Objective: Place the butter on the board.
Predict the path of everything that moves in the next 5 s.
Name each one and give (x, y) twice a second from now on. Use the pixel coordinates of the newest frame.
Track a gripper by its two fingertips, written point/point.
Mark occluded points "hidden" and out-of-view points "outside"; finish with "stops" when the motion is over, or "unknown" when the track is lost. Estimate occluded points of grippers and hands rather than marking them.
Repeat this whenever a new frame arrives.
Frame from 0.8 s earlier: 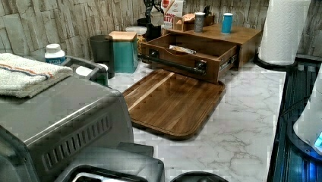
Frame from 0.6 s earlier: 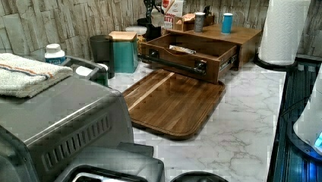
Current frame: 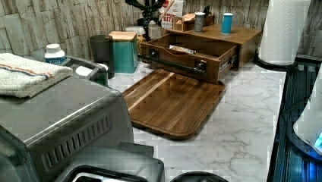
stick of butter: (154, 31) (161, 55) (177, 83) (178, 98) (173, 102) (172, 107) (176, 113) stops
black robot gripper: (147, 36)/(160, 33) (154, 59)/(167, 56) (170, 88)/(183, 84) (171, 102)/(185, 98) (166, 106)/(180, 103) (165, 111)/(178, 108) (168, 117)/(184, 114) (162, 114)/(186, 110) (156, 111)/(189, 106) (155, 107)/(187, 103) (153, 106)/(185, 103)

